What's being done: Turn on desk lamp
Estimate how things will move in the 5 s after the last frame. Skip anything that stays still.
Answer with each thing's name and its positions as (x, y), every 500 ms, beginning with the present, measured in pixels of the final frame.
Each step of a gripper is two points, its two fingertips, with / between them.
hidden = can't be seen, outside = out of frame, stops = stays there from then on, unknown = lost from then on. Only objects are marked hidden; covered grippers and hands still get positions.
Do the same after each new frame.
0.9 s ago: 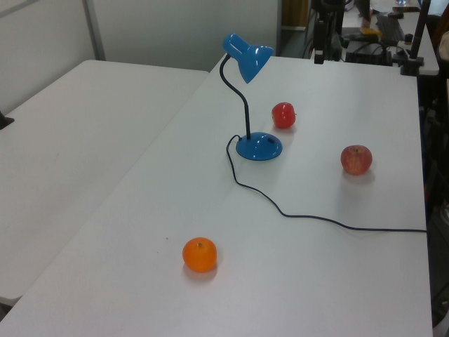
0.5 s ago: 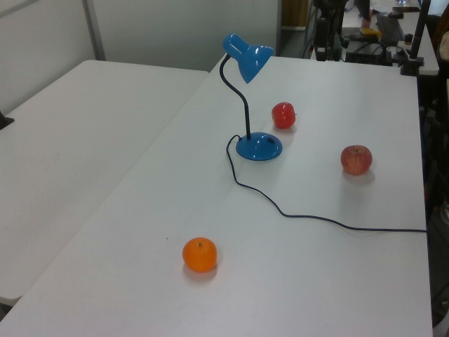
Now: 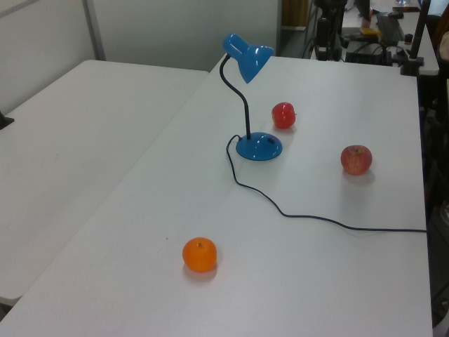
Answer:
gripper: (330, 47)/(323, 60) (326, 57)/(325, 61) (320, 69)/(320, 69) (311, 101)/(311, 101) (298, 122)/(297, 122) (281, 129)/(281, 129) (274, 133)/(273, 133) (271, 135)/(271, 135) stops

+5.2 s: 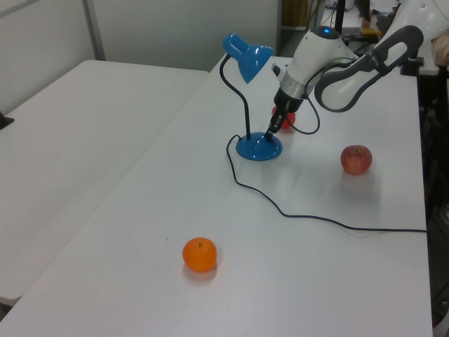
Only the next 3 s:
gripper: (268, 136)/(268, 137) (267, 137)/(267, 137) (267, 137)/(267, 137) (283, 133)/(283, 133) (311, 119)/(311, 119) (322, 77)/(322, 78) (327, 54)/(322, 68)

